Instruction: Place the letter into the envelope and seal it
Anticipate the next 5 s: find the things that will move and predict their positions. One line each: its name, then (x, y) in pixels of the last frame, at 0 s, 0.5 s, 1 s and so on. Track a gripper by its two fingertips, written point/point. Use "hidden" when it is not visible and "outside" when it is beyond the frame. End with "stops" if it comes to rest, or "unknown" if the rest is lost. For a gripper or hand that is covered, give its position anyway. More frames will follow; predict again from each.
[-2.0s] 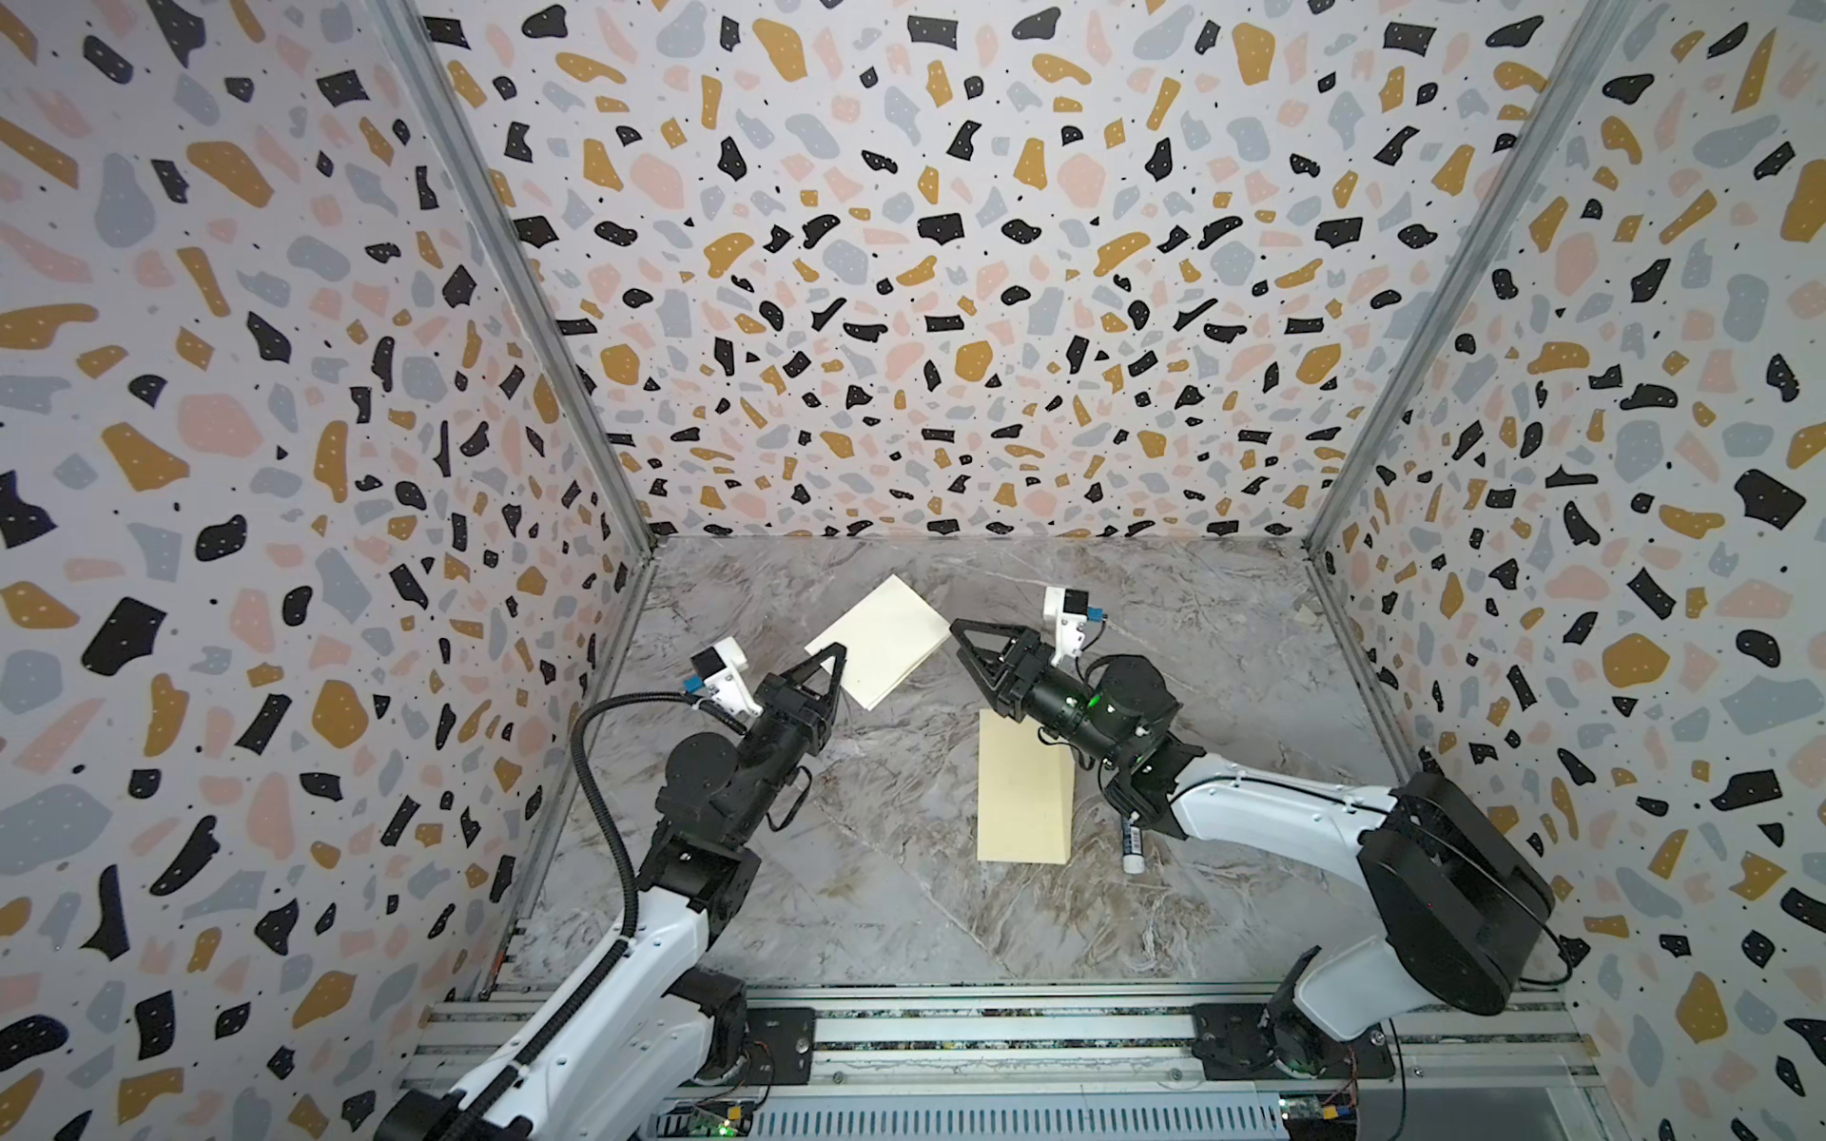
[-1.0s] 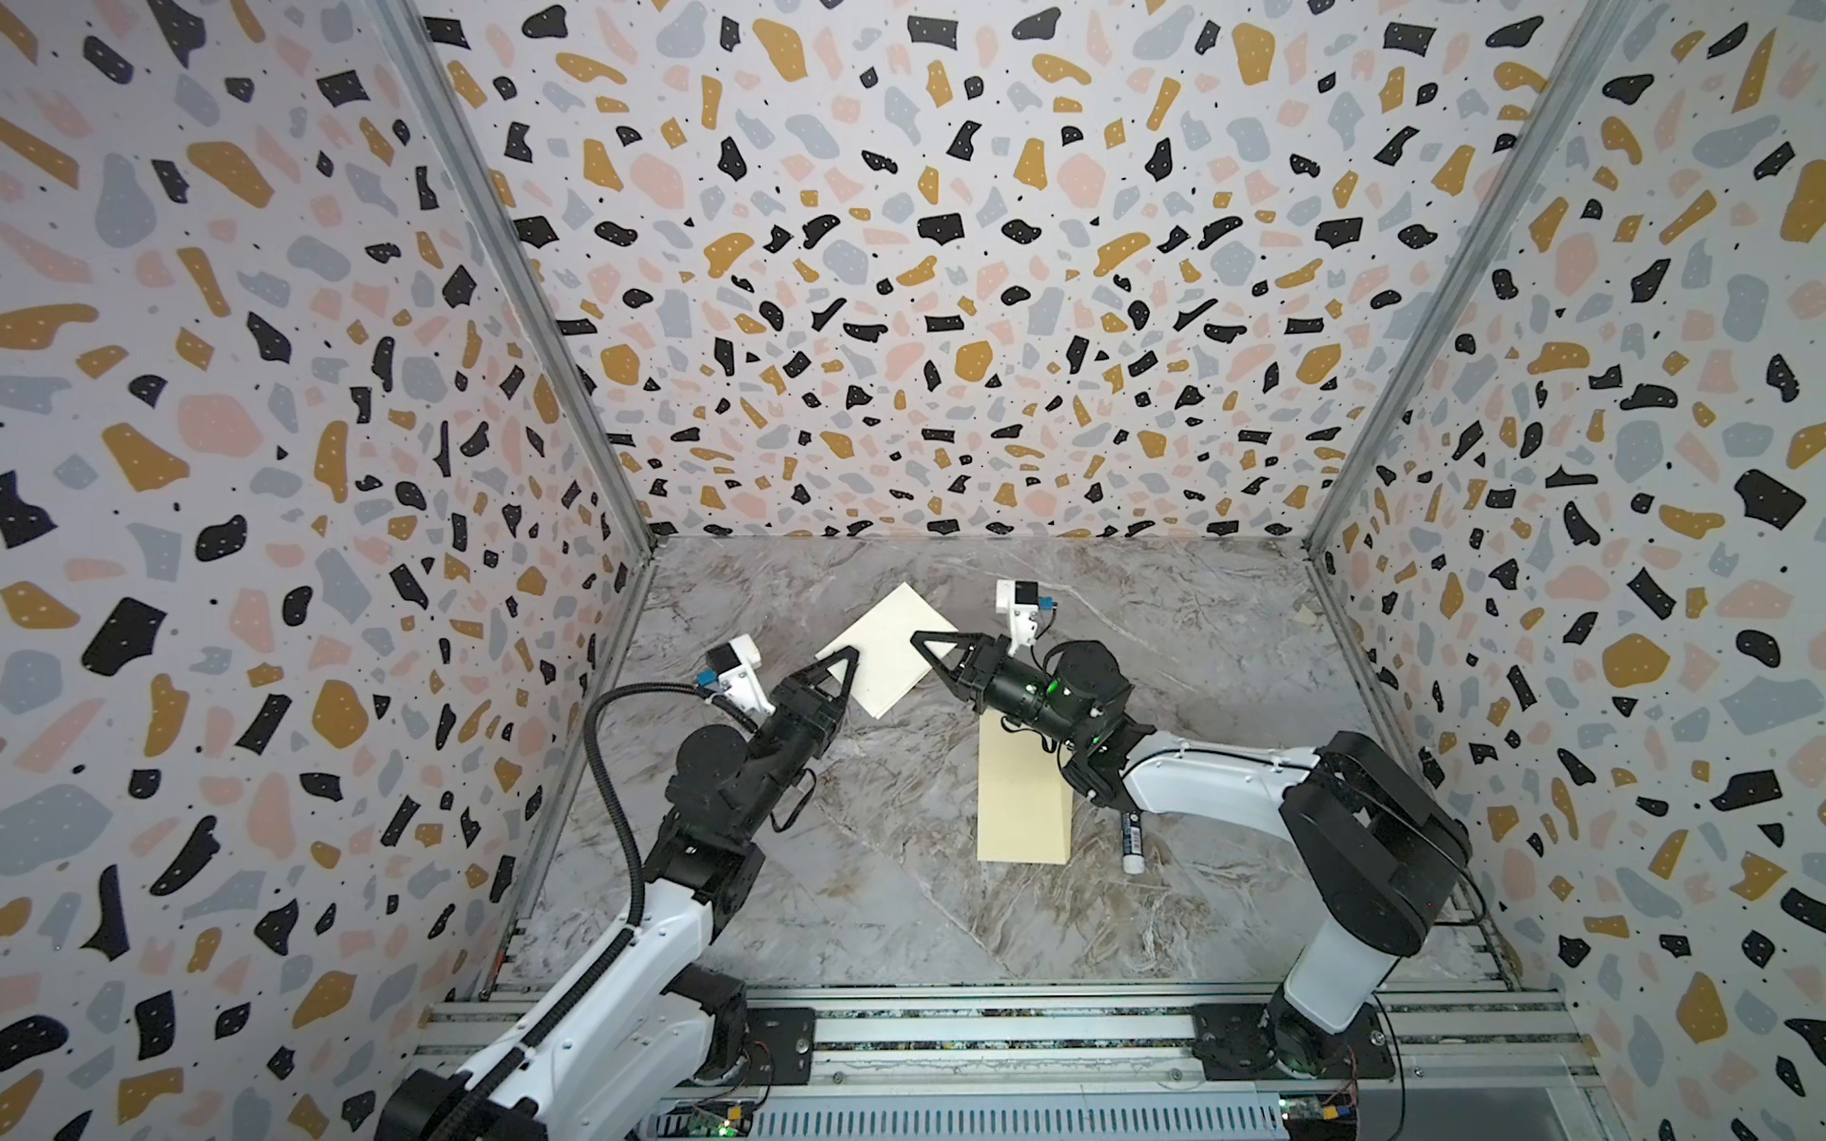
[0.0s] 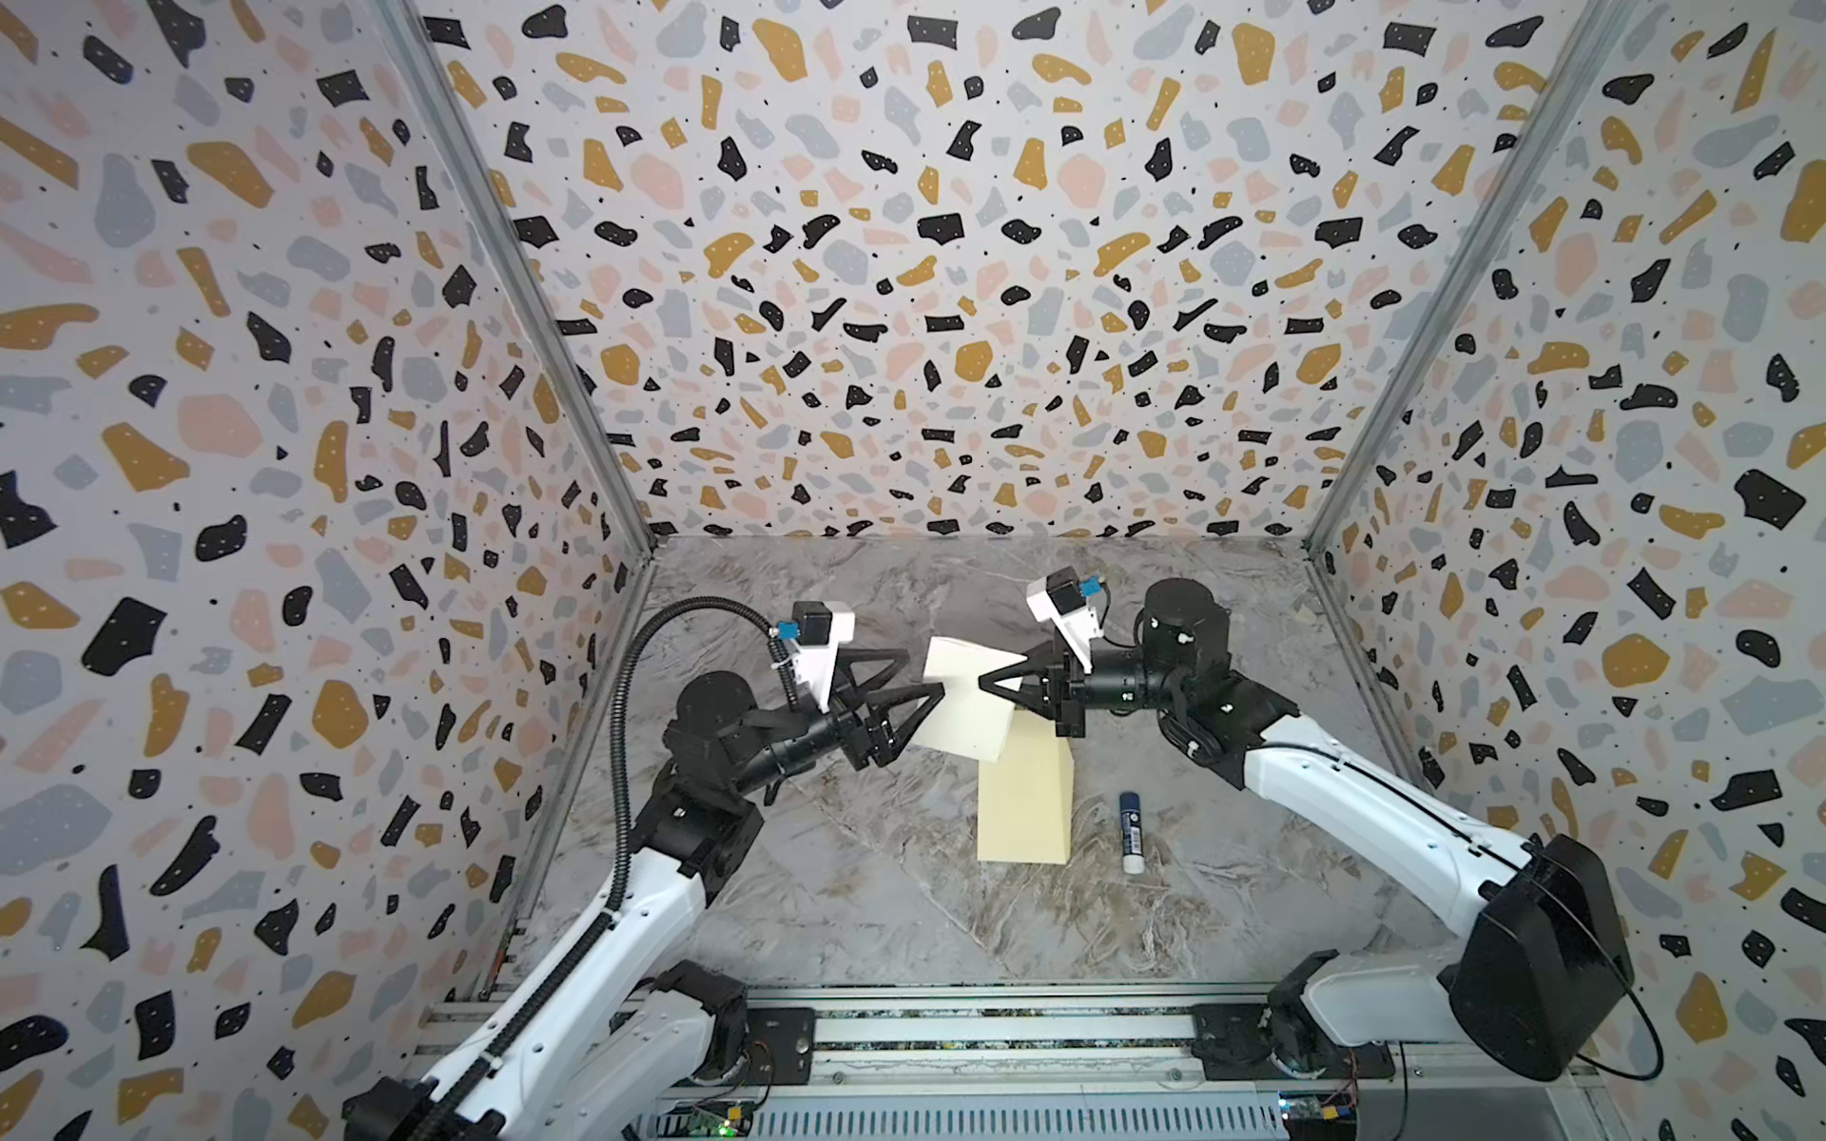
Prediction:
white paper letter: (967, 699) (967, 707) (944, 694) (937, 690) (936, 690) (934, 689) (933, 686) (935, 673) stops
cream envelope: (1024, 787) (1024, 787) (1024, 787) (1024, 787) (1016, 775) (995, 752) stops
robot's left gripper: (908, 657)/(941, 690) (947, 681)/(948, 682) (921, 670)/(922, 670) (915, 667)/(916, 667) (915, 668)/(916, 668) (914, 667)/(915, 667) (909, 669)/(910, 670) (906, 652)/(907, 652) (901, 640)/(901, 640) (906, 642)/(906, 642) (916, 655)/(917, 655)
robot's right gripper: (981, 681)/(981, 680) (981, 687)/(981, 684) (1031, 678)/(1071, 662) (1055, 766)/(1088, 763) (1061, 771)/(1062, 771) (1026, 717)/(1027, 717) (1011, 712)/(1033, 709) (1017, 667)/(1051, 657) (1006, 705)/(1023, 689) (983, 705)/(990, 696) (980, 680)/(982, 678)

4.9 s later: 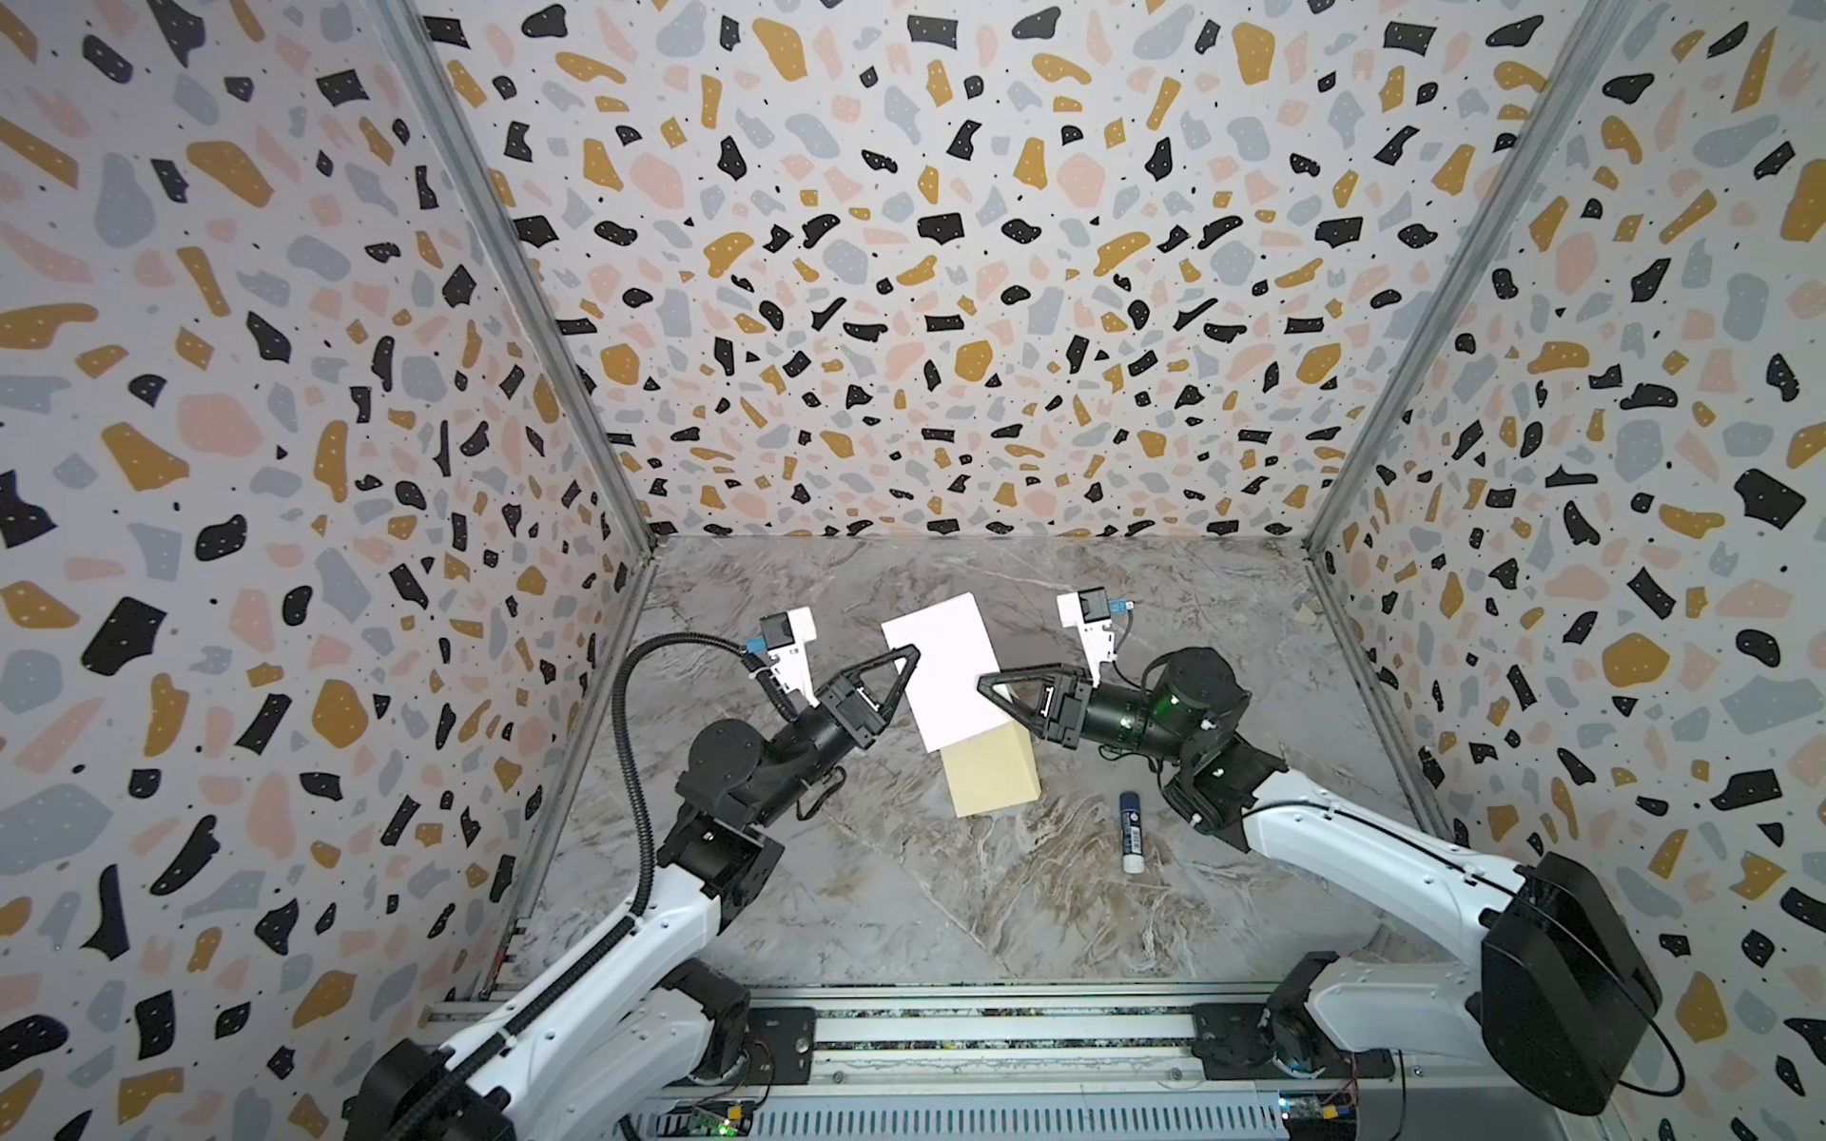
white paper letter: (947, 673) (959, 680) (980, 682) (1007, 682) (1018, 686) (1016, 695) (1020, 705) (1024, 717) (1024, 722) (1019, 725) hidden
robot's left gripper: (914, 651)/(915, 651) (921, 661)/(922, 661) (907, 680)/(935, 678) (908, 729)/(947, 723) (922, 754)/(961, 749) (929, 760)/(964, 755) (938, 769)/(960, 766) (941, 782)/(957, 780) stops
robot's right gripper: (980, 682)/(983, 678) (982, 678)/(983, 678) (1005, 685)/(1006, 684) (1026, 687)/(1027, 687) (1036, 684)/(1036, 684) (1033, 691)/(1034, 691) (1039, 704)/(1040, 704) (1042, 715)/(1043, 715) (1040, 725)/(1041, 725) (1034, 728)/(1035, 728) (1029, 738)/(1030, 738)

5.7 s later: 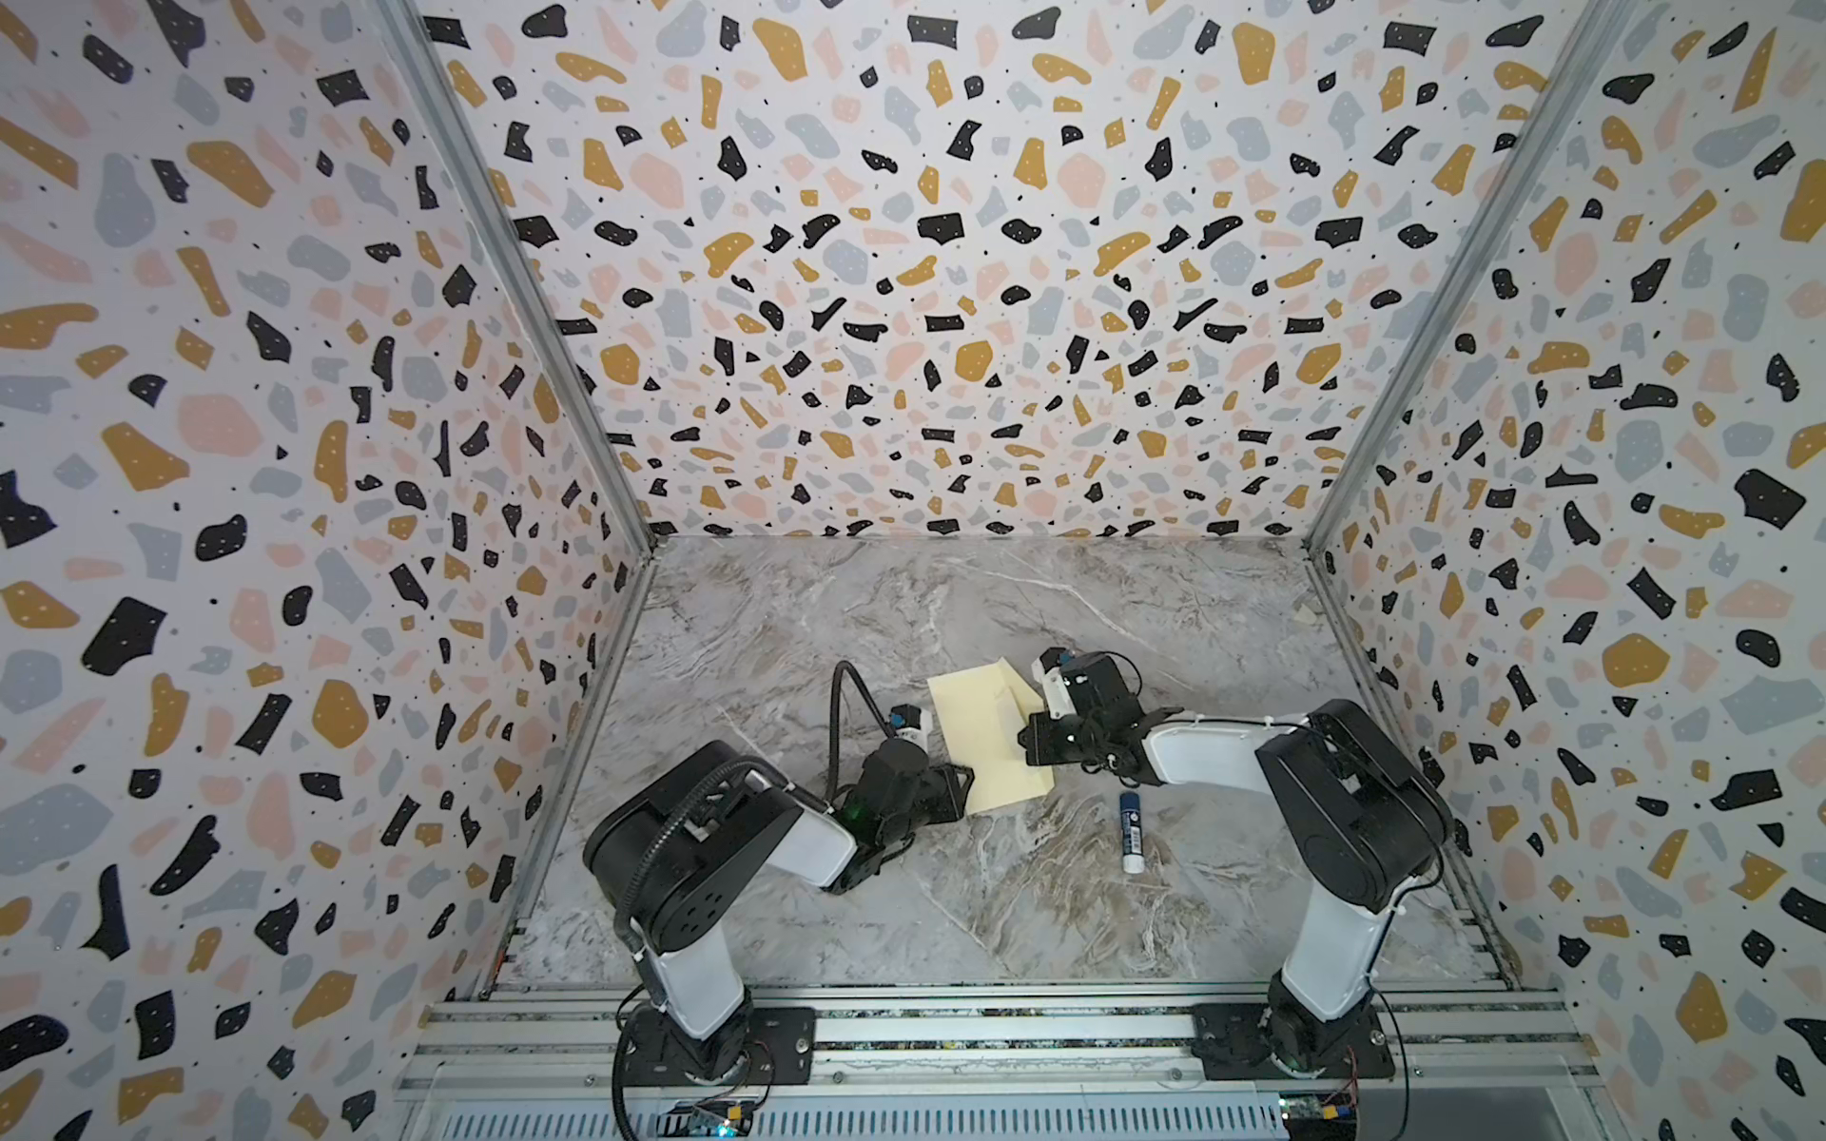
robot's right gripper: (1019, 739)/(1019, 739) (1014, 741)/(1015, 741) (1003, 741)/(1022, 739) (1002, 722)/(1036, 717) (994, 728)/(1028, 722) (992, 739)/(1023, 734) stops

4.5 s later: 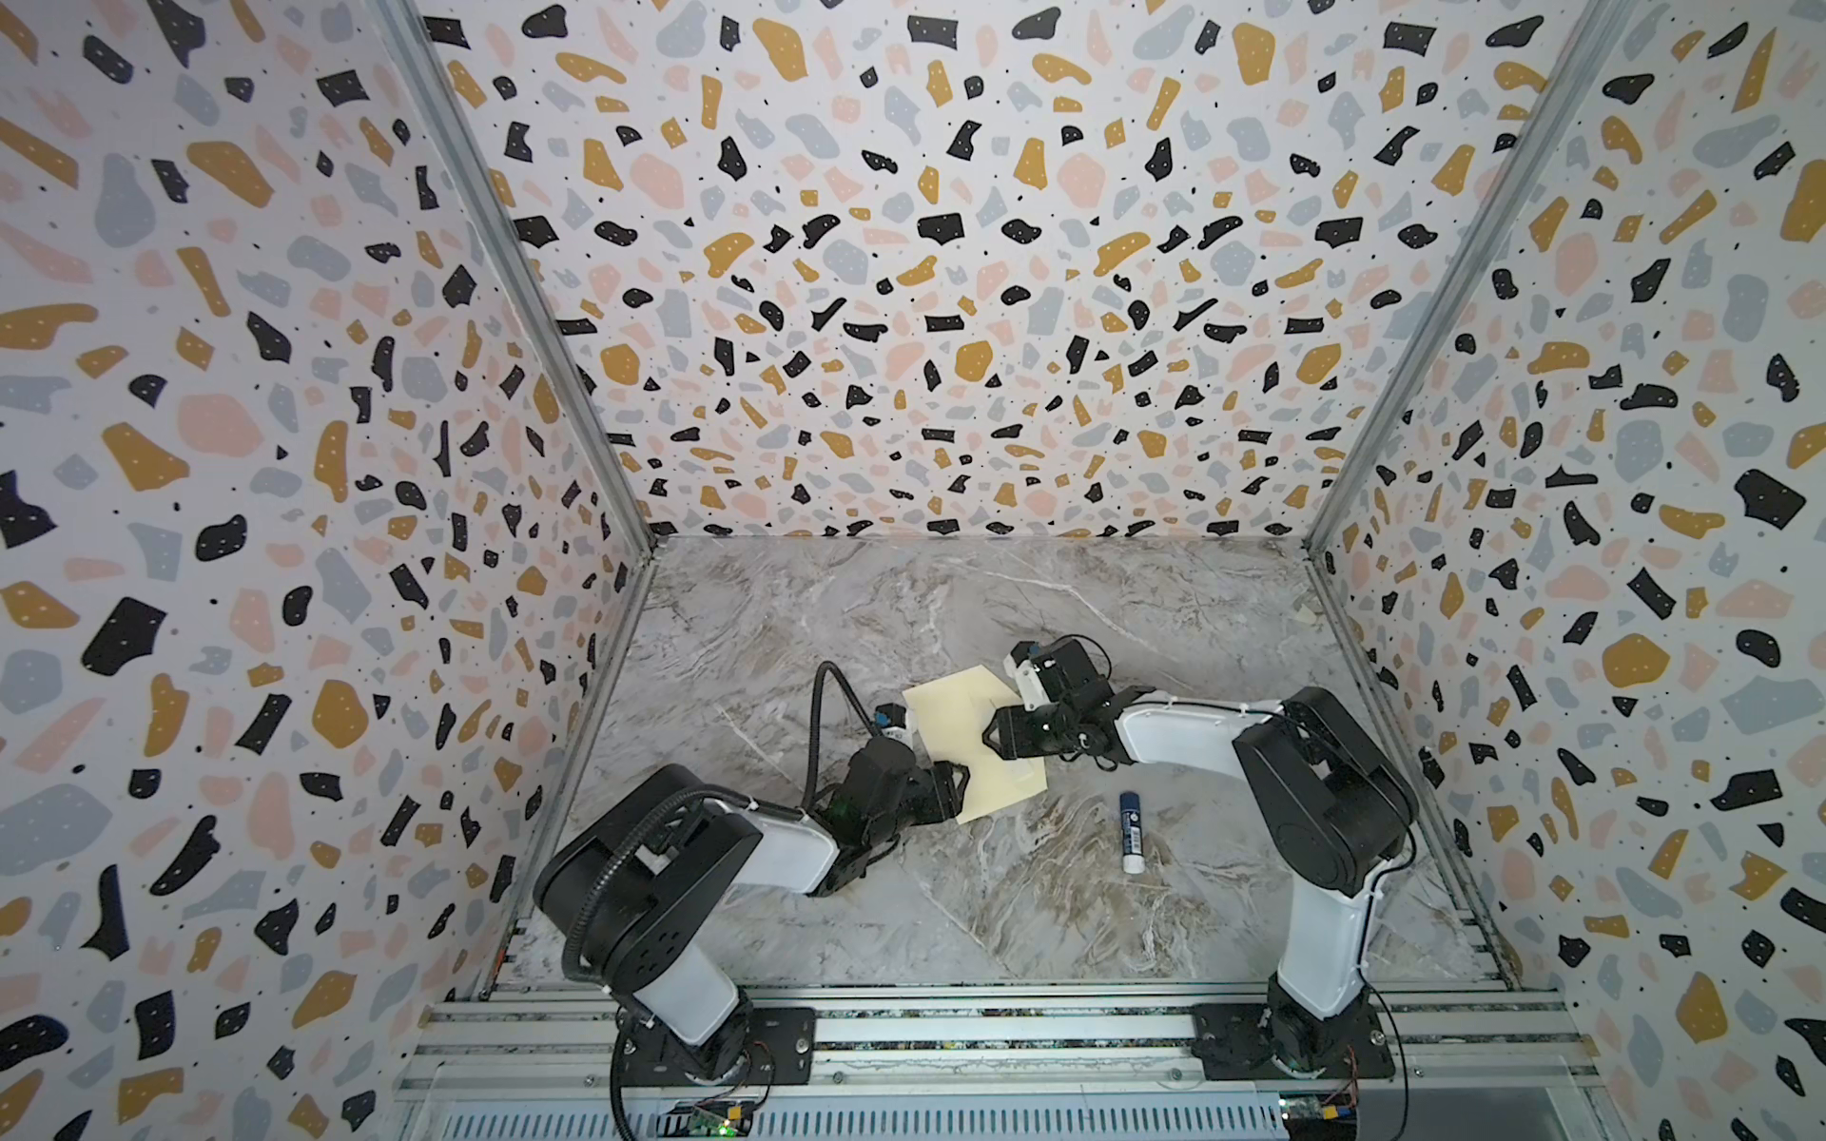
robot's left gripper: (925, 779)/(965, 774) (936, 777)/(967, 772) (938, 774)/(968, 770) (939, 774)/(969, 769) (940, 773)/(969, 768) (940, 773)/(969, 768) (933, 766)/(966, 762) (902, 729)/(947, 730) (856, 700)/(926, 710) (841, 699)/(913, 706) (830, 701)/(903, 705)
robot's right gripper: (983, 740)/(1011, 737) (981, 741)/(1010, 738) (981, 740)/(1009, 738) (976, 744)/(1003, 742) (971, 746)/(999, 744) (970, 746)/(997, 745) (970, 745)/(1002, 742) (992, 676)/(1032, 670) (1037, 683)/(1083, 675) (1009, 679)/(1054, 670) (987, 681)/(1013, 676)

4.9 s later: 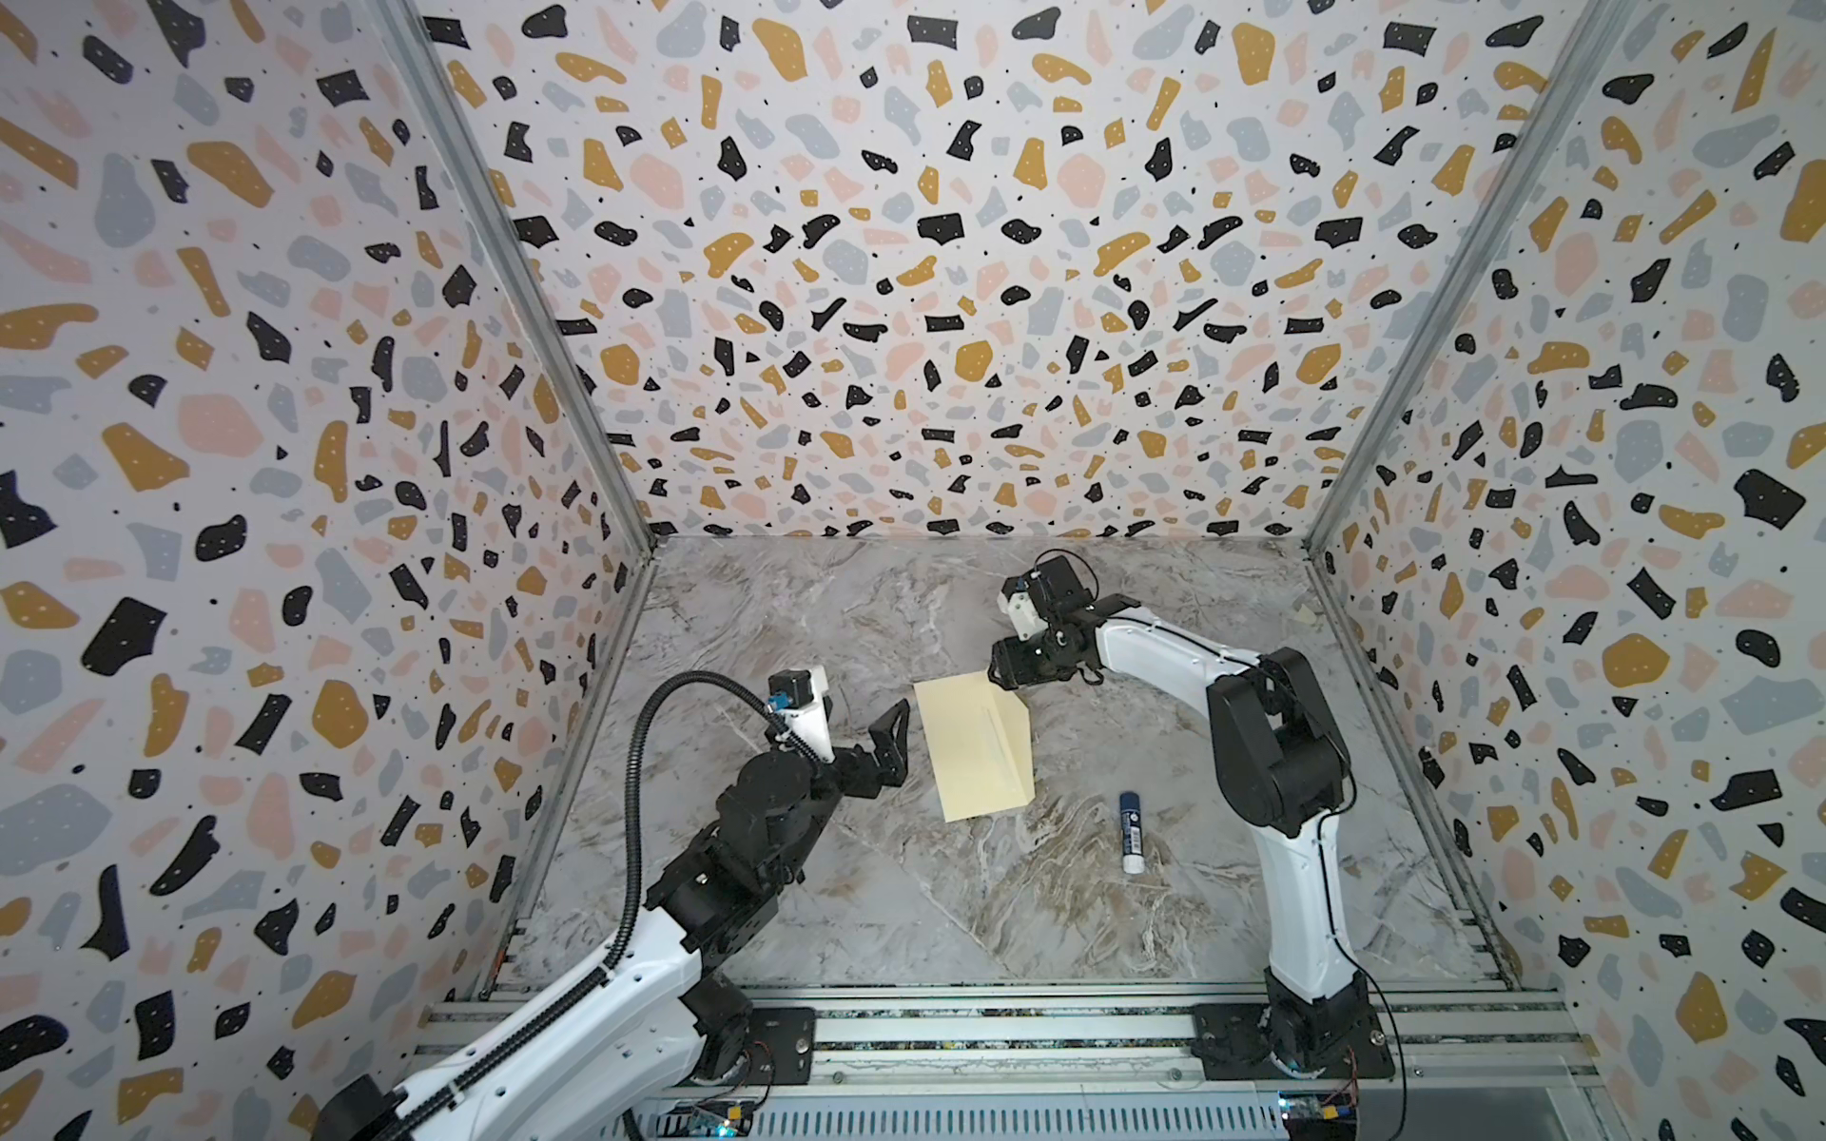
cream envelope: (976, 745) (978, 747) (1001, 730) (1023, 713) (1014, 714) (1006, 733) stops
robot's left gripper: (830, 701)/(903, 705) (826, 704)/(899, 705) (831, 703)/(902, 705) (839, 703)/(909, 705) (845, 704)/(914, 706) (850, 708)/(918, 710) (893, 716)/(957, 734) (906, 713)/(970, 738) (899, 724)/(964, 750) stops
robot's right gripper: (988, 676)/(1019, 671) (992, 691)/(994, 691) (1034, 642)/(1034, 642) (1069, 666)/(1069, 666) (1074, 681)/(1074, 682) (1061, 708)/(1071, 739) (1090, 648)/(1140, 669) (1112, 746)/(1181, 742) (1107, 786)/(1167, 783) (1117, 818)/(1157, 818) (1120, 827)/(1142, 827)

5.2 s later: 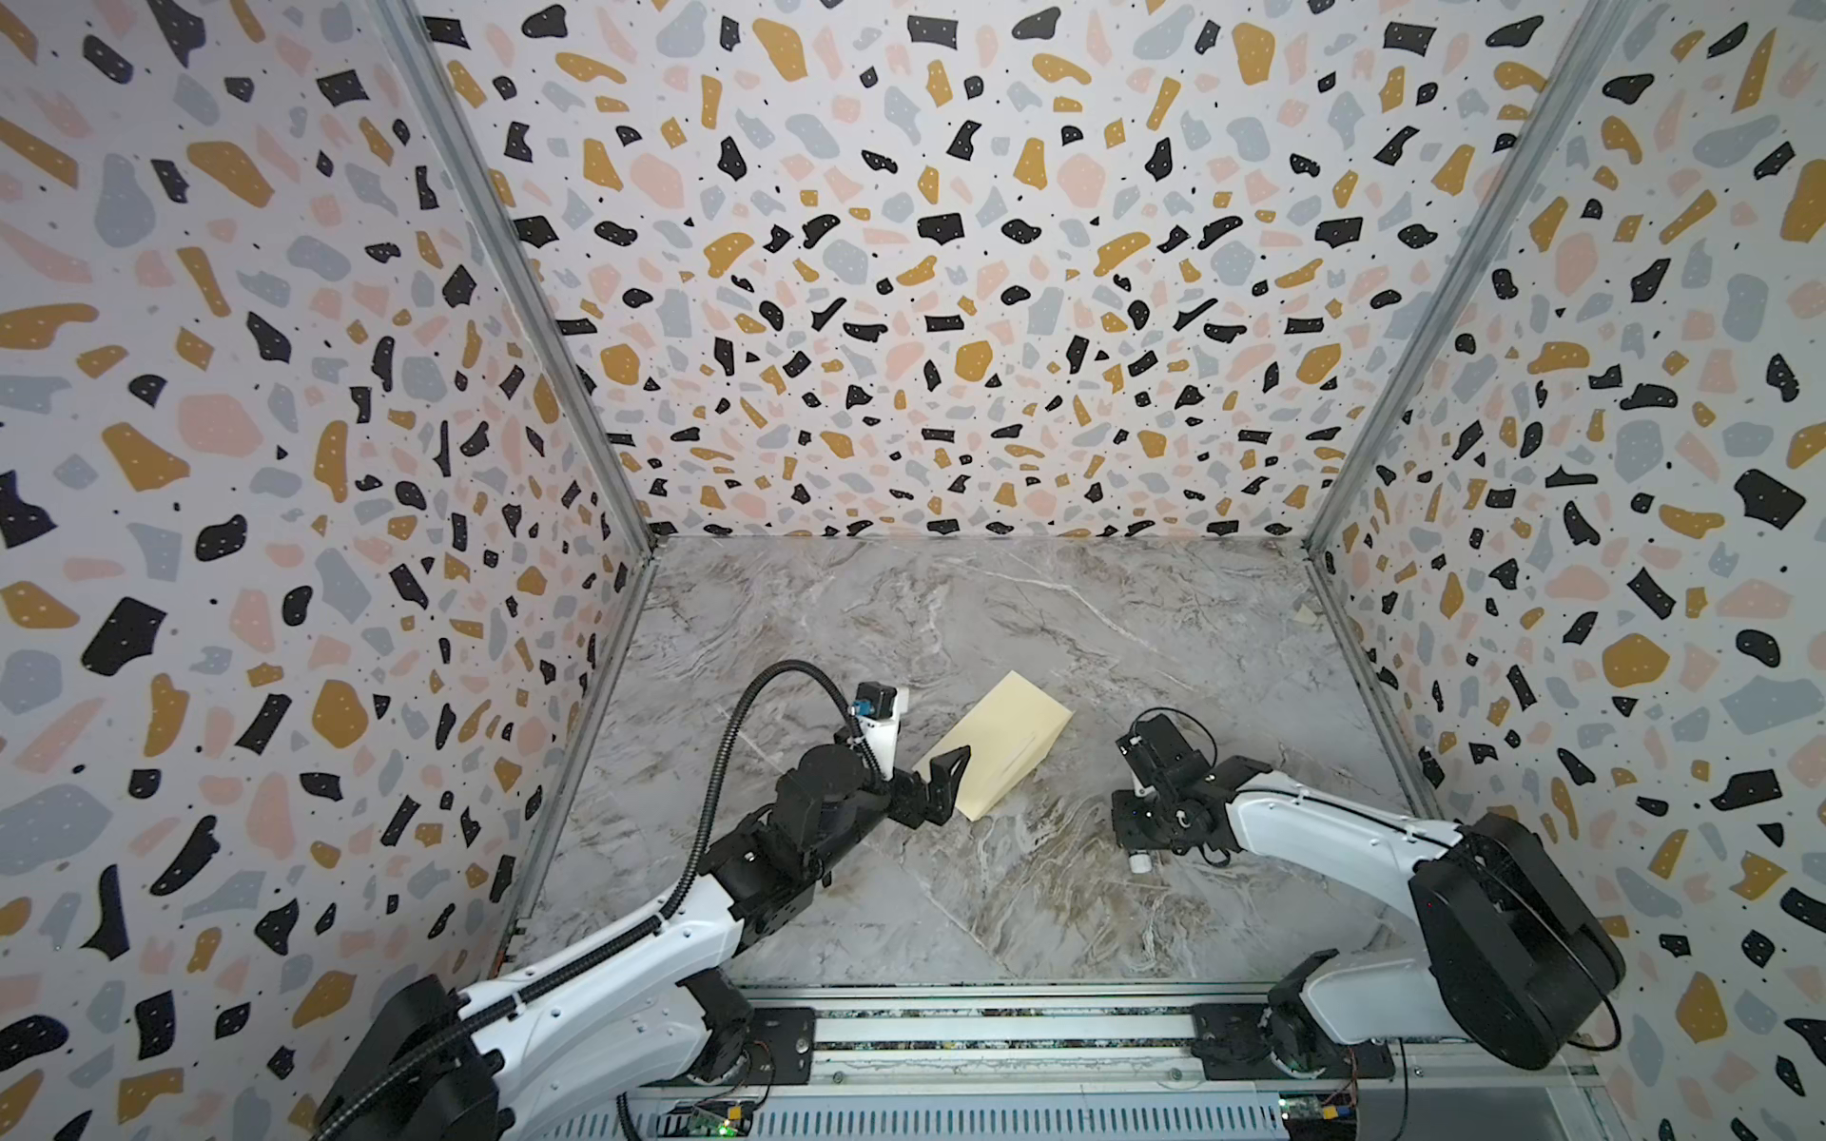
blue and white glue stick: (1136, 830) (1131, 815) (1100, 748) (1070, 713) (1059, 720) (1051, 727) (1045, 732) (1026, 730) (1007, 728) (1003, 744) (999, 760)
robot's left gripper: (900, 727)/(966, 752) (905, 728)/(970, 754) (943, 722)/(997, 760) (1001, 737)/(1046, 772) (1031, 742)/(1068, 767) (1038, 745)/(1069, 765) (1046, 753)/(1057, 760) (1032, 756)/(1044, 764) (999, 736)/(1012, 749) (987, 754)/(997, 771) (988, 762)/(997, 778)
robot's right gripper: (1123, 828)/(1141, 828) (1114, 813)/(1133, 812) (1080, 705)/(1093, 702) (1060, 704)/(1070, 701) (1051, 709)/(1062, 707) (1038, 718)/(1048, 716) (1032, 723)/(1043, 721) (1024, 728)/(1056, 718) (1047, 706)/(1095, 677) (1024, 756)/(1058, 729) (1015, 760)/(1035, 744)

